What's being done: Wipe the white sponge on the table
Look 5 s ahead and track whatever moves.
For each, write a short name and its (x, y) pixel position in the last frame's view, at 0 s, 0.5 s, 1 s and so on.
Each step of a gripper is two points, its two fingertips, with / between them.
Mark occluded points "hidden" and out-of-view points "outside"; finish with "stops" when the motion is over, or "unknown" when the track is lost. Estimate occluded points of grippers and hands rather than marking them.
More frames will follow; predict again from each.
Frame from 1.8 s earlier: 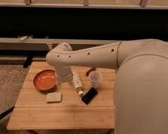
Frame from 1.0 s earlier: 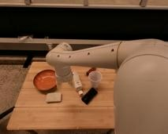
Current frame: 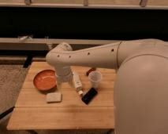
robot's right gripper: (58, 89)/(74, 87) (58, 89)/(74, 87) (58, 89)/(75, 87) (54, 89)/(68, 82) (52, 94)/(66, 86) (46, 101)/(59, 92) (45, 104)/(57, 94) (48, 100)/(60, 91) (48, 100)/(60, 91) (47, 102)/(58, 92) (46, 103)/(57, 93)

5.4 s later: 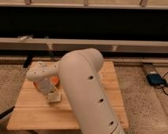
white sponge: (54, 97) (54, 97) (54, 97) (55, 96) (55, 96) (55, 97) (55, 97) (56, 97) (58, 99) (60, 101) (58, 104)
robot's right gripper: (46, 104)/(57, 93) (46, 104)/(57, 93) (47, 103)/(58, 92) (48, 102)/(58, 91) (48, 102)/(58, 92) (49, 102)/(58, 93) (52, 99)/(54, 97) (53, 99)/(53, 98) (54, 100)/(55, 99) (57, 103)/(58, 102) (54, 106)/(55, 105)

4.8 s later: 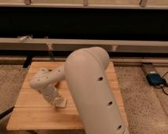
white sponge: (60, 102) (56, 105) (54, 104) (52, 103) (52, 100) (55, 98) (59, 98) (63, 100) (64, 102) (60, 103) (56, 104)
robot's right gripper: (56, 104)/(57, 104) (51, 108)/(52, 107) (47, 109)/(48, 108) (46, 107)/(47, 106) (46, 104)/(47, 103) (50, 101)/(51, 100) (55, 100)/(56, 99) (58, 102)/(59, 101) (58, 105)/(59, 104) (55, 107)/(56, 106) (50, 108)/(51, 107)

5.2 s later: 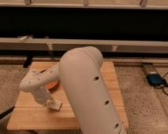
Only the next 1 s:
white sponge: (55, 105) (56, 102) (57, 99)
robot's right gripper: (48, 107)/(49, 106) (45, 107)/(53, 98) (45, 105)/(59, 92)

